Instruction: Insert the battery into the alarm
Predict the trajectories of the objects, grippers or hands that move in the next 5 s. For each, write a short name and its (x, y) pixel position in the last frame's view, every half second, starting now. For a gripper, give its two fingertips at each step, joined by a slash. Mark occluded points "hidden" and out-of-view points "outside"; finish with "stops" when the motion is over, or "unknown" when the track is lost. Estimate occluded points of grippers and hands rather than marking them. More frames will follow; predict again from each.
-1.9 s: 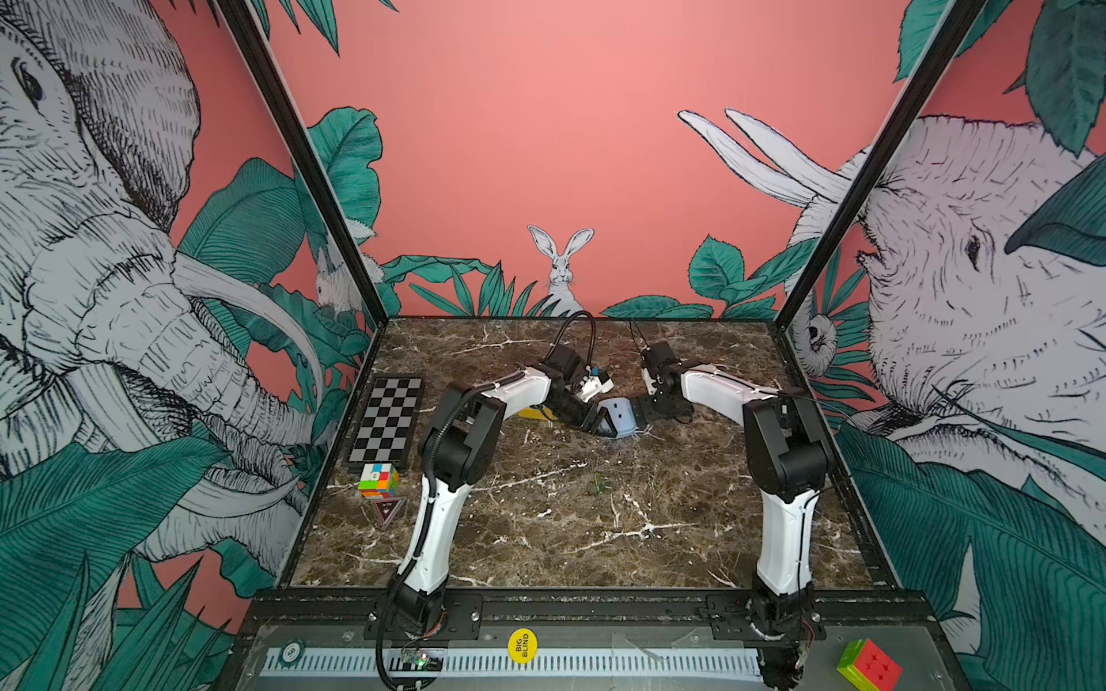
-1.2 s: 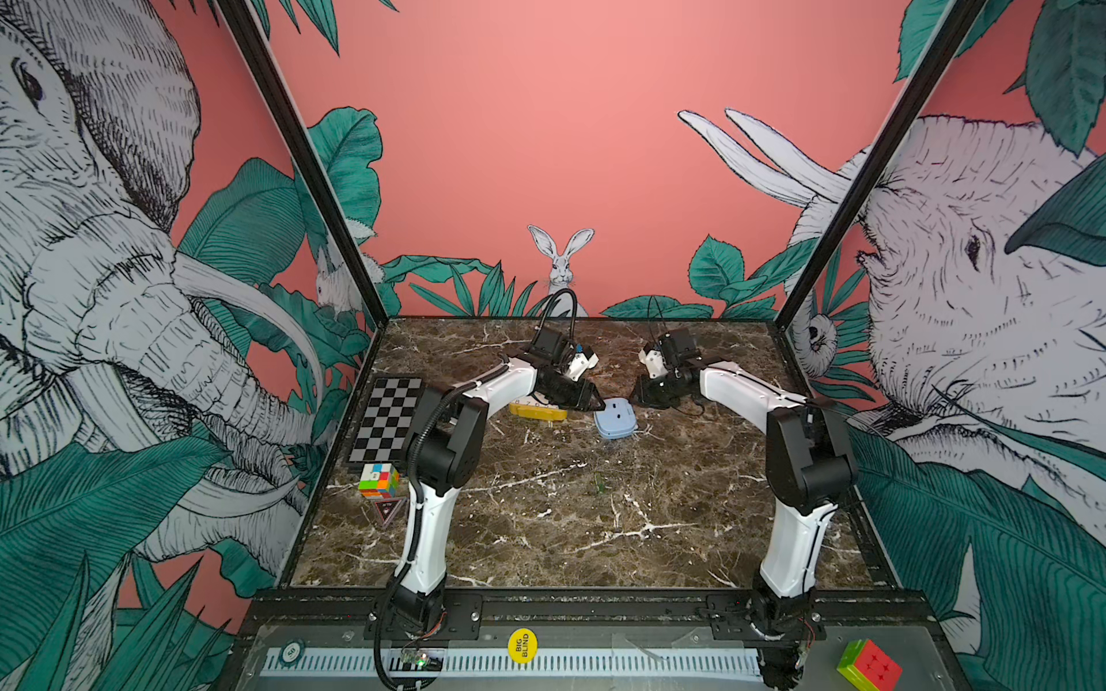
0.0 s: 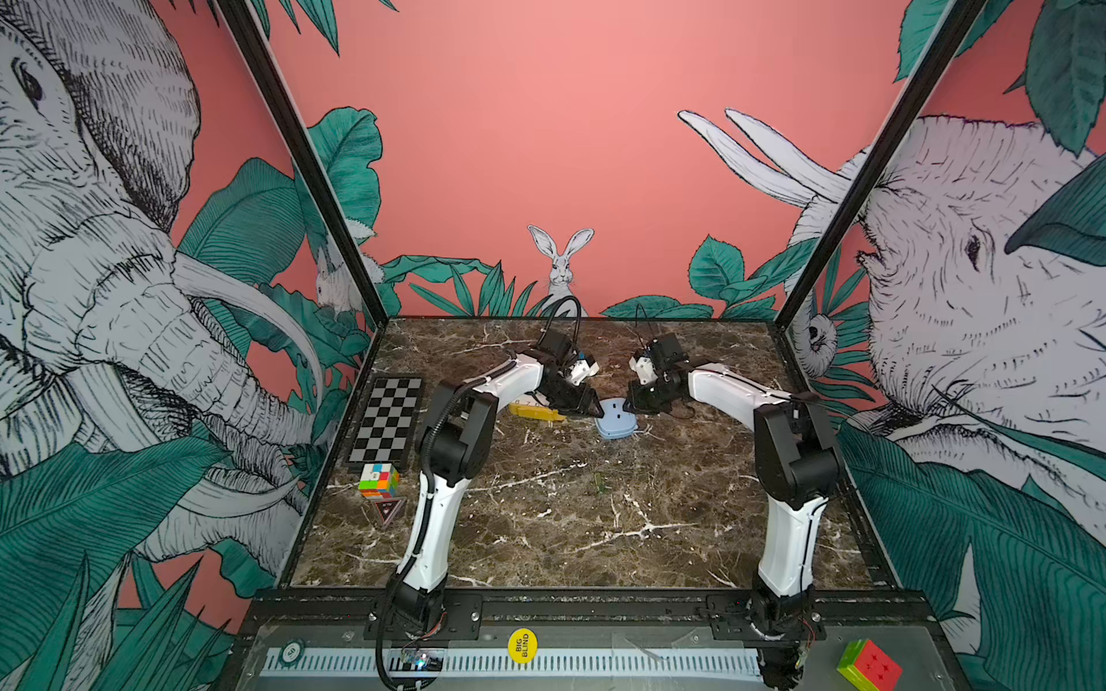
robot's left gripper: (591, 415)/(603, 415) (593, 420)/(605, 420) (589, 421)/(602, 421) (588, 422)/(601, 422) (587, 422)/(600, 423) (587, 422)/(600, 423) (587, 423)/(600, 423) (587, 422)/(600, 423) (587, 422)/(600, 423) (587, 409)/(603, 411) (558, 390)/(574, 390)
robot's right gripper: (622, 409)/(627, 409) (618, 409)/(624, 411) (616, 409)/(619, 411) (618, 410)/(619, 410) (620, 413)/(620, 413) (622, 410)/(623, 410) (628, 410)/(629, 410) (642, 406)/(642, 407) (650, 414)/(650, 414) (634, 419)/(645, 420) (607, 456)/(624, 454)

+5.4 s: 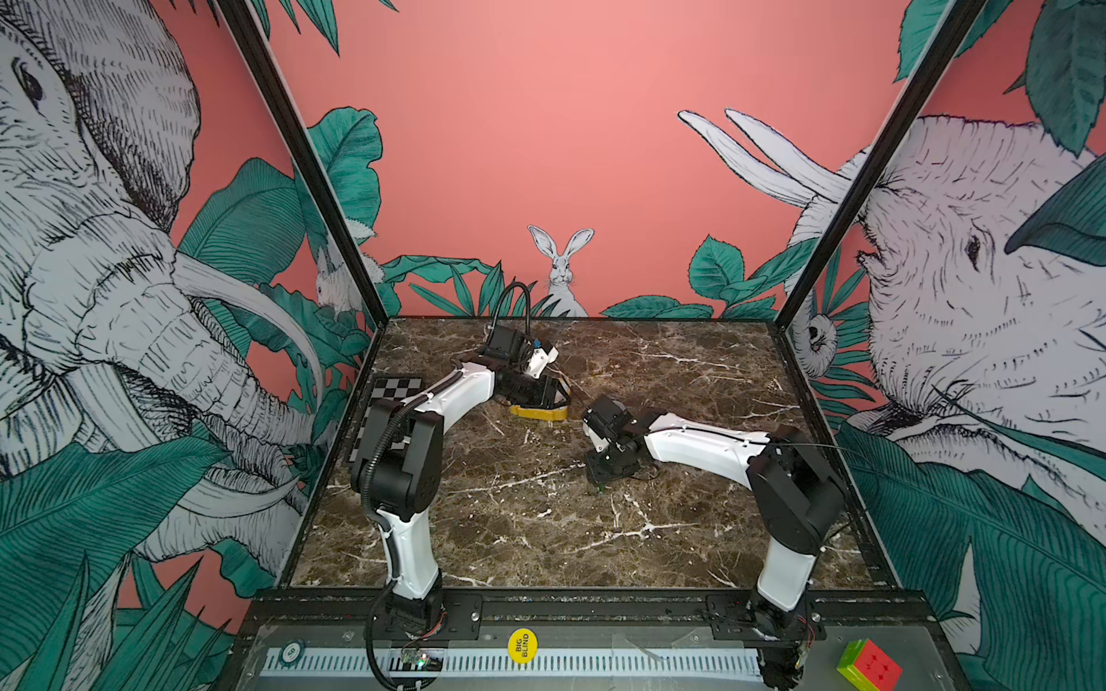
small green battery: (600, 485) (600, 485) (598, 480) hidden hidden hidden hidden hidden hidden hidden (620, 423)
robot's left gripper: (554, 400)/(570, 401) (552, 406)/(568, 407) (552, 406)/(568, 407) (558, 387)/(572, 388) (565, 384)/(580, 385) (568, 387)/(582, 389) (569, 389)/(583, 390) (570, 394)/(585, 396) (571, 419)/(587, 427) (580, 427)/(595, 443) (581, 430)/(598, 452)
robot's right gripper: (587, 479)/(604, 476) (593, 482)/(604, 480) (595, 480)/(599, 479) (617, 394)/(620, 394) (615, 396)/(618, 396) (612, 402)/(615, 401) (609, 408)/(612, 407) (612, 416)/(615, 416) (608, 418)/(628, 419) (624, 380)/(633, 381) (615, 403)/(620, 404)

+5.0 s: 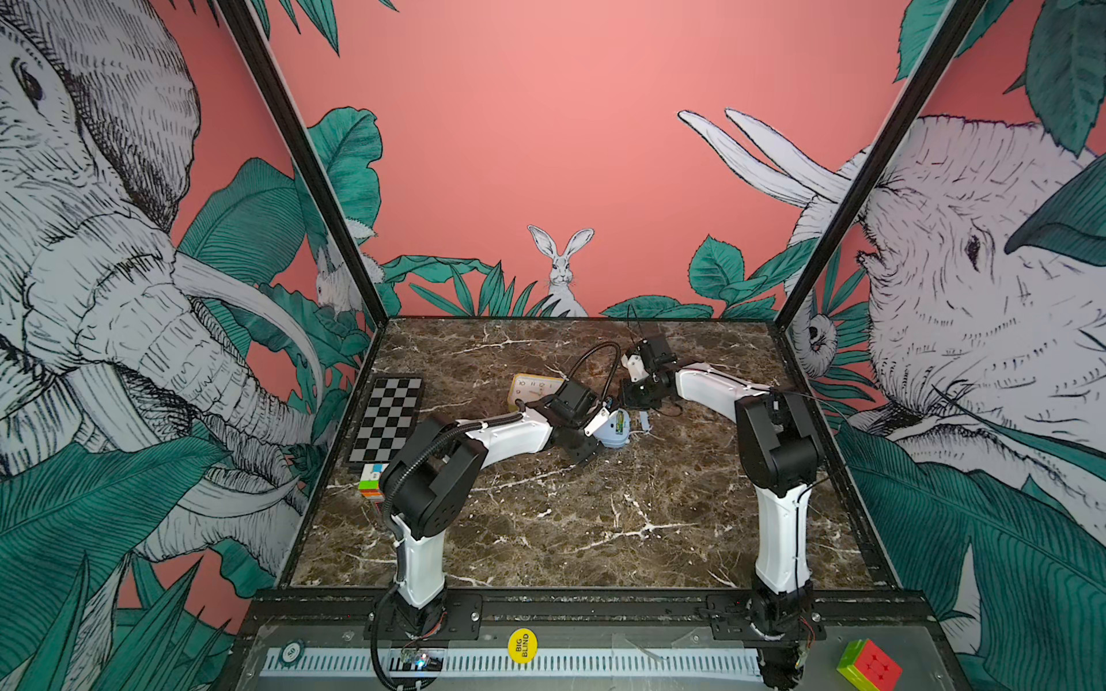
small green battery: (620, 423) (620, 425) (619, 447) (617, 449) (615, 450) (613, 450) (609, 451) stops
robot's left gripper: (581, 430)/(598, 452) (579, 426)/(597, 448) (569, 416)/(589, 437) (565, 412)/(588, 428) (568, 427)/(590, 433) (580, 435)/(598, 438) (588, 444)/(601, 444) stops
robot's right gripper: (615, 403)/(620, 404) (613, 407)/(616, 408) (627, 428)/(630, 428) (633, 420)/(642, 422) (626, 440)/(632, 440) (623, 447)/(626, 447) (619, 453)/(619, 453) (614, 451)/(615, 451) stops

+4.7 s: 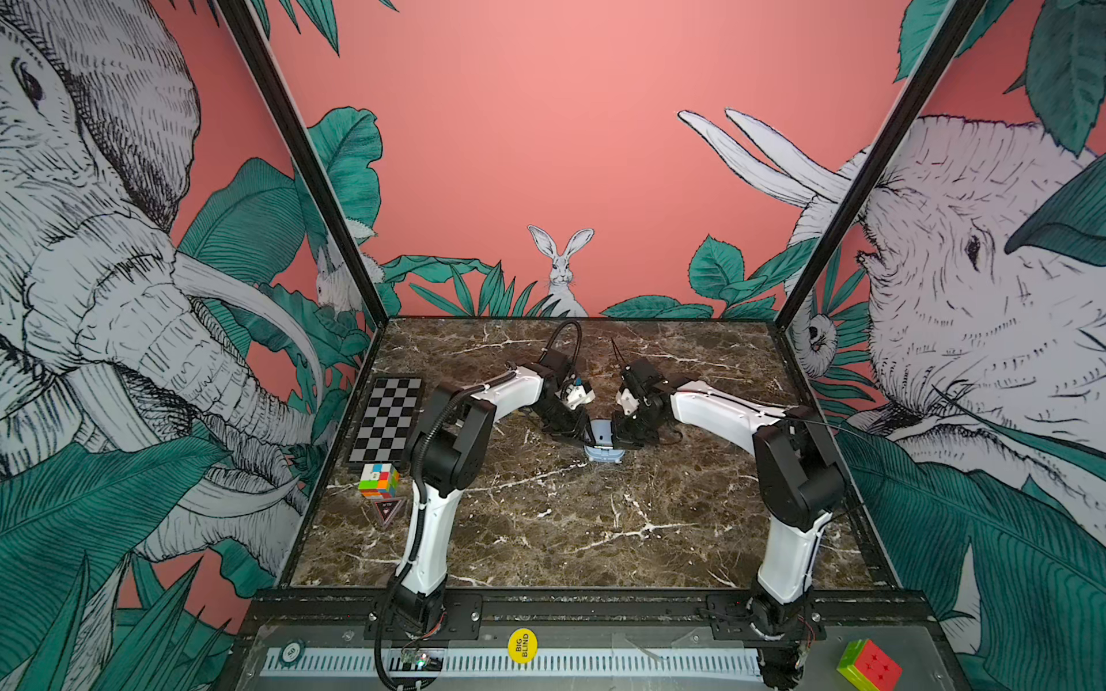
small green battery: (605, 447) (601, 446) (601, 444) (604, 443) (609, 438) (614, 424) stops
robot's left gripper: (586, 445)/(596, 445) (585, 431)/(597, 431) (591, 397)/(605, 399) (593, 408)/(609, 409) (592, 419)/(607, 419) (586, 427)/(601, 426) (593, 419)/(606, 418) (592, 416)/(606, 416) (592, 415)/(606, 415) (593, 413)/(606, 413) (586, 398)/(603, 399)
robot's right gripper: (613, 448)/(613, 448) (609, 444)/(610, 444) (609, 444)/(630, 437) (608, 464)/(630, 453) (619, 452)/(643, 442) (625, 428)/(649, 423) (633, 418)/(644, 417) (633, 418)/(640, 418) (635, 420)/(640, 420) (637, 418)/(638, 418) (633, 405)/(633, 405)

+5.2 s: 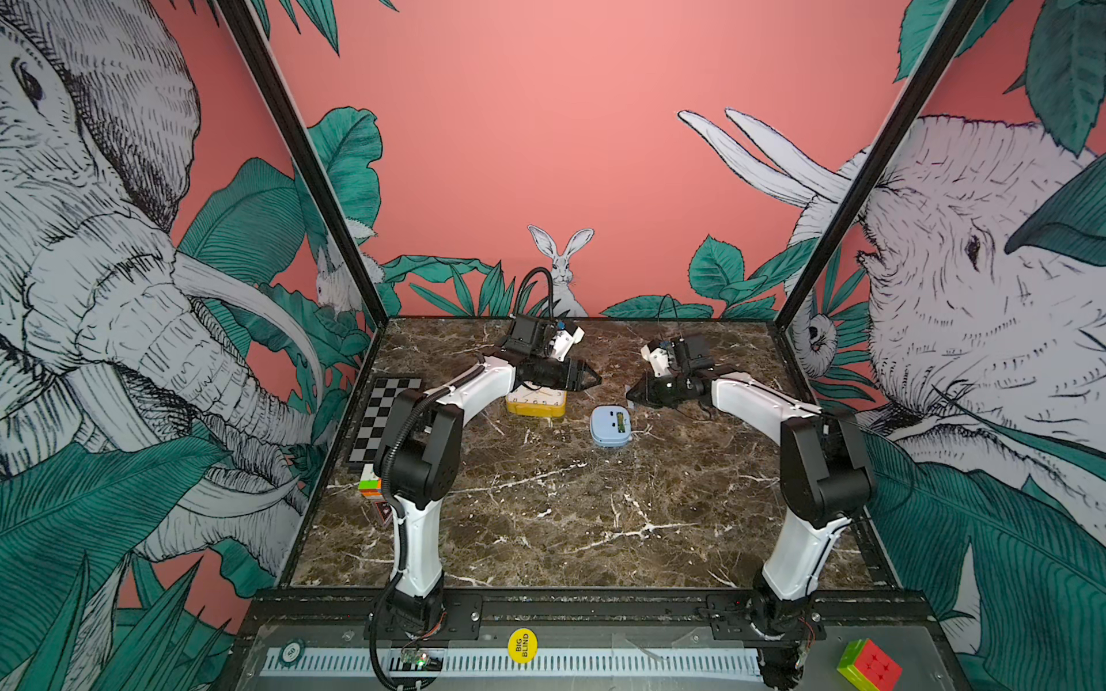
robot's left gripper: (585, 380)/(601, 381) (593, 383)/(606, 388) (602, 374)/(610, 378) (604, 378)/(614, 381) (610, 379)/(611, 380) (605, 376)/(605, 376) (586, 393)/(586, 393) (588, 395)/(588, 395) (581, 389)/(593, 400) (575, 379)/(594, 389) (544, 364)/(563, 365)
robot's right gripper: (625, 396)/(626, 396) (613, 376)/(613, 376) (609, 375)/(610, 376) (611, 369)/(611, 369) (606, 367)/(606, 368) (605, 364)/(613, 375) (656, 372)/(673, 387) (658, 400)/(677, 413) (656, 401)/(676, 413) (638, 387)/(655, 396) (604, 398)/(618, 404)

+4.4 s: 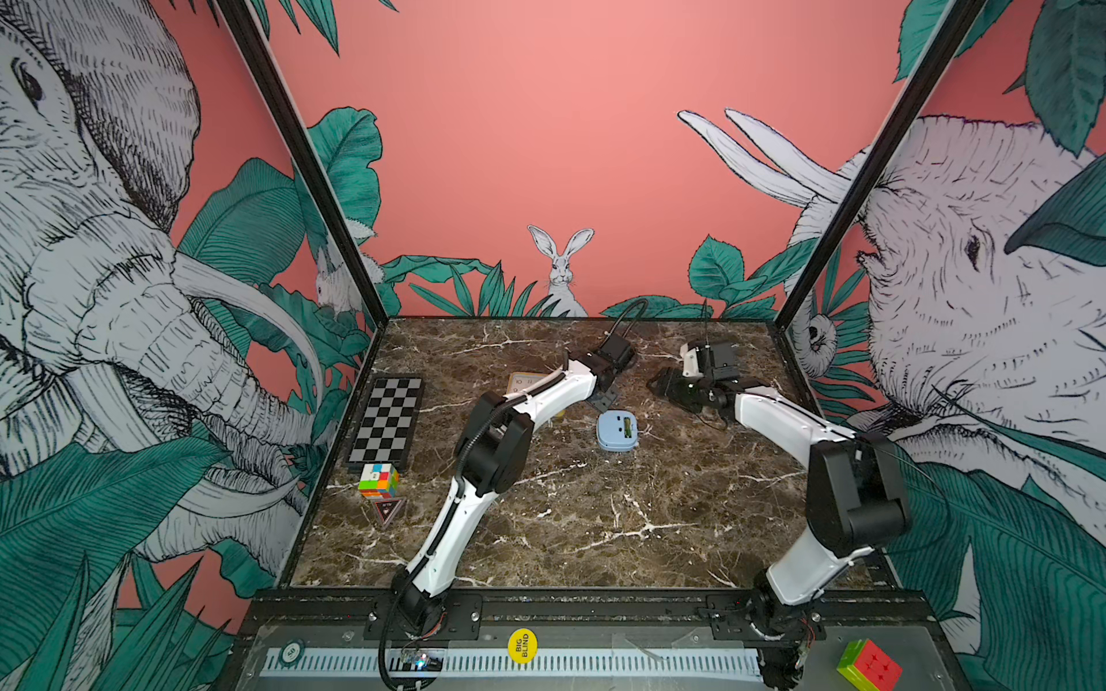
robot's left gripper: (582, 386)/(599, 398) (542, 357)/(562, 359) (541, 369)/(560, 369) (536, 375)/(555, 374) (533, 376)/(551, 375) stops
robot's right gripper: (646, 384)/(664, 395) (609, 398)/(623, 404) (589, 392)/(602, 399) (588, 387)/(598, 393) (586, 386)/(596, 391) (581, 385)/(588, 387) (580, 387)/(591, 388) (585, 388)/(591, 389) (586, 387)/(587, 388) (586, 388)/(587, 388) (596, 381)/(596, 381)

